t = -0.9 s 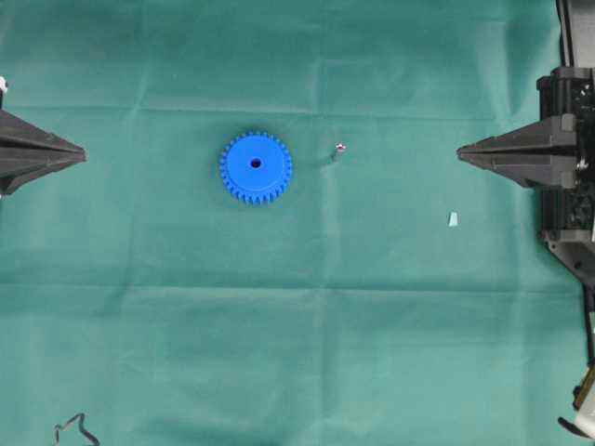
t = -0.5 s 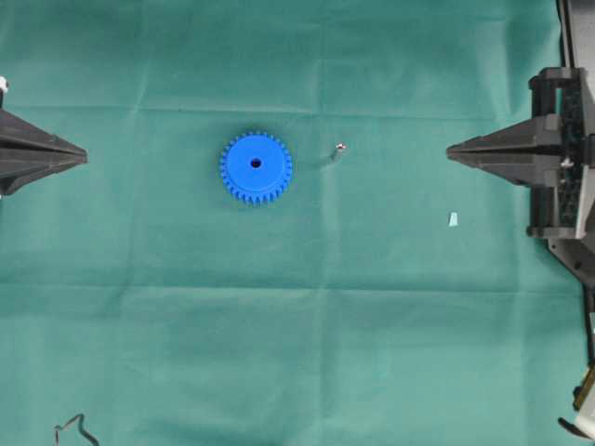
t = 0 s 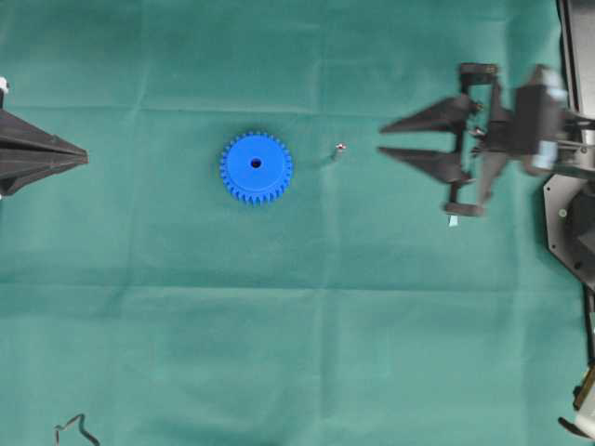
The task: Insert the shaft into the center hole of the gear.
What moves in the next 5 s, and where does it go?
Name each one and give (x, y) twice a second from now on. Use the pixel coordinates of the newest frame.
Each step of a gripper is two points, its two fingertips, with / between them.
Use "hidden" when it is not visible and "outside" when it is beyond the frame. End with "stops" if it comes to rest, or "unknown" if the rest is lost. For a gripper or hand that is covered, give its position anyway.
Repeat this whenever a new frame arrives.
small metal shaft: (338, 151) (338, 151) (338, 151) (338, 150) (341, 143) (309, 146) (277, 149) (256, 152) (255, 155) stops
robot's right gripper: (382, 154)/(386, 122) (334, 164)/(346, 119) (328, 166)/(339, 125) (334, 155)/(337, 146) (338, 147)/(340, 138) (340, 144)/(343, 134) (269, 153)/(271, 143) (254, 157)/(256, 146) (254, 162)/(255, 152) stops

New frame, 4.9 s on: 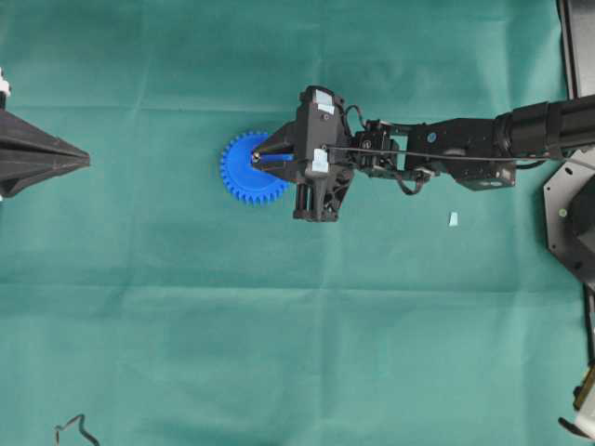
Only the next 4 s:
robot's left gripper: (67, 159)/(67, 167) (68, 160)/(67, 167) (67, 160)/(67, 167) (68, 160)/(67, 167) (68, 160)/(67, 167) (67, 159)/(66, 166) (66, 159)/(66, 166) (59, 157)/(58, 164) (53, 156)/(52, 164)
robot's right gripper: (249, 162)/(251, 152) (248, 158)/(249, 148) (250, 165)/(251, 155) (248, 164)/(250, 154) (245, 180)/(256, 128) (246, 175)/(256, 120) (278, 155)/(289, 93) (354, 154)/(363, 88) (403, 153)/(411, 85)

